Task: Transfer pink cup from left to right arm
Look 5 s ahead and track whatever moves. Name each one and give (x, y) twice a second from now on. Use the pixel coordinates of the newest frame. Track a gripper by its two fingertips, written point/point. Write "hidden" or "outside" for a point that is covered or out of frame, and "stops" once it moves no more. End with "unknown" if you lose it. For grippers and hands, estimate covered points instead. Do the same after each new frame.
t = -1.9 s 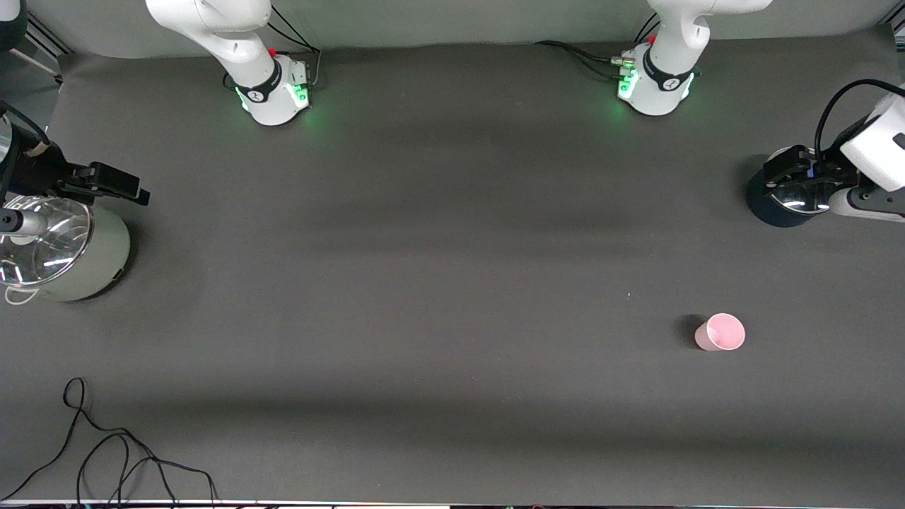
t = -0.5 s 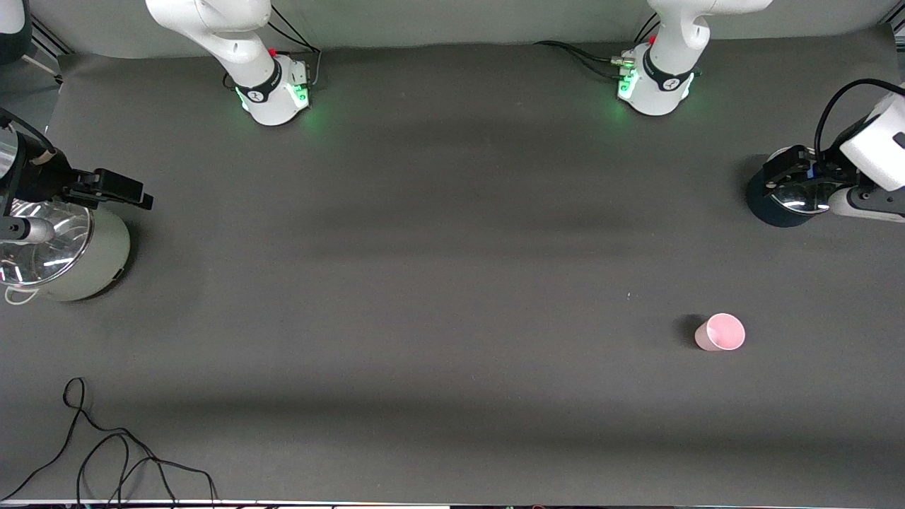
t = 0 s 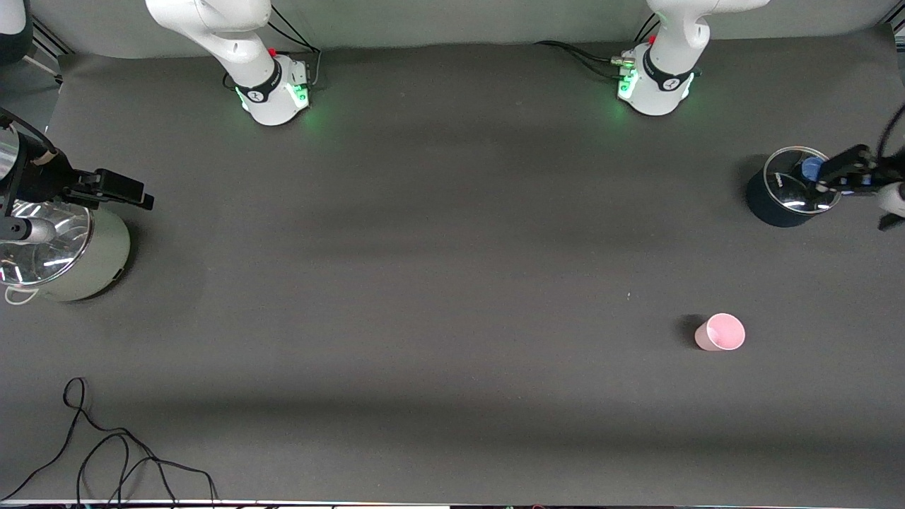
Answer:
robot's left gripper: (816, 199)/(879, 225) (866, 236)/outside (839, 272)/(864, 317) (773, 298)/(790, 340) (737, 307)/(754, 345) (734, 310)/(752, 347) (730, 312)/(749, 349) (714, 320)/(732, 357) (704, 324)/(722, 361) (703, 331)/(716, 357) (713, 334)/(726, 360)

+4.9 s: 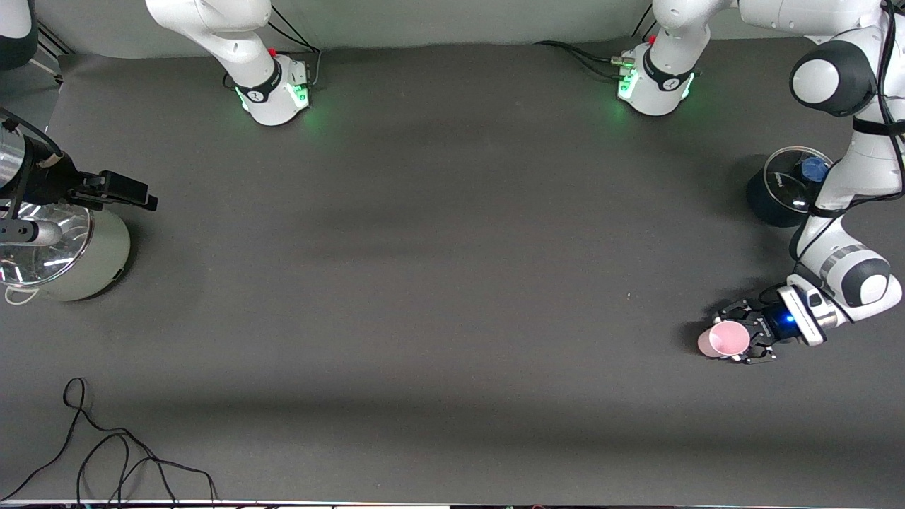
pink cup: (724, 339) (742, 339) (684, 300) (626, 261) (568, 222) (530, 211) (521, 215) (518, 222) (514, 229) (511, 232) (507, 234)
robot's left gripper: (706, 332)/(719, 358) (720, 330)/(734, 359) (690, 307)/(707, 339) (629, 260)/(648, 293) (547, 212)/(564, 248) (507, 200)/(527, 233) (503, 220)/(523, 253) stops
robot's right gripper: (104, 205)/(154, 205) (100, 206)/(151, 207) (102, 208)/(153, 209) (139, 206)/(184, 209) (220, 198)/(258, 212) (323, 203)/(359, 227) (408, 190)/(448, 212) (466, 189)/(502, 218) (479, 207)/(511, 236) (493, 227)/(501, 234) (494, 228)/(499, 232)

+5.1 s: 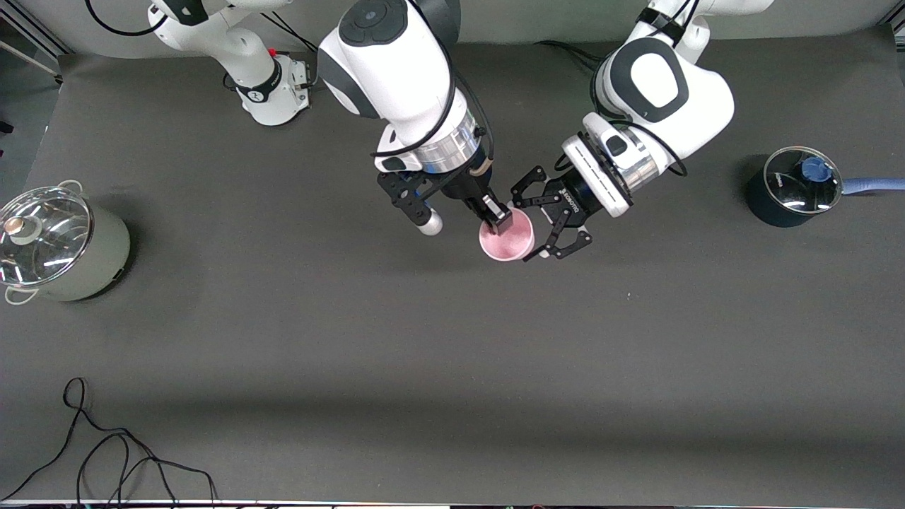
pink cup: (506, 235) (486, 243) (380, 228) (232, 230) (202, 269) (240, 273) (254, 275) stops
robot's left gripper: (498, 224)/(521, 258) (498, 217)/(529, 262) (547, 239)/(577, 285) (618, 228)/(636, 275) (684, 210)/(703, 250) (741, 203)/(778, 235) (747, 200)/(800, 212) (745, 205)/(805, 213) (753, 210)/(815, 218) (766, 213)/(828, 219) (769, 213)/(833, 219)
robot's right gripper: (494, 228)/(498, 233) (475, 238)/(477, 240) (364, 226)/(367, 227) (220, 232)/(222, 232) (191, 272)/(194, 272) (229, 277)/(231, 277) (241, 279)/(244, 279) (224, 274)/(252, 274) (175, 244)/(217, 240) (79, 201)/(136, 196) (73, 222)/(133, 219)

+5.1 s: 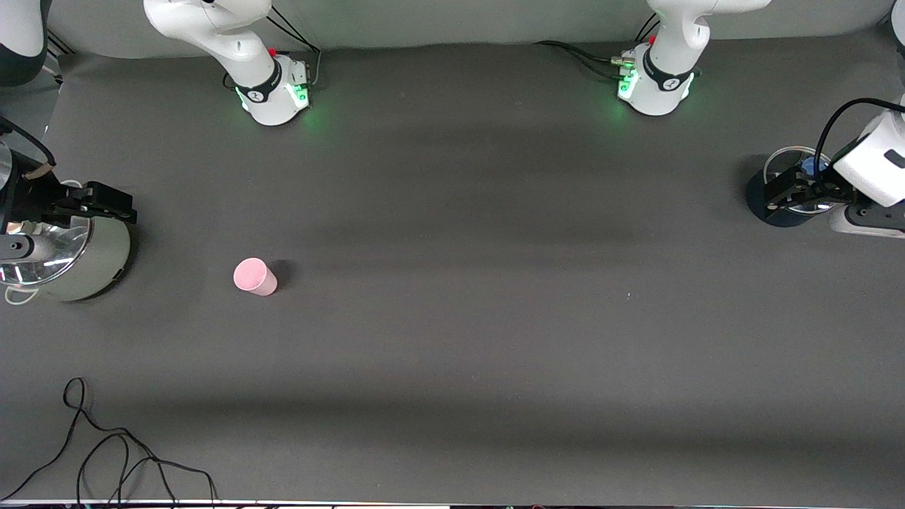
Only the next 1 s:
robot's right gripper: (72, 222)/(133, 218) (58, 220)/(121, 216) (52, 200)/(111, 195)

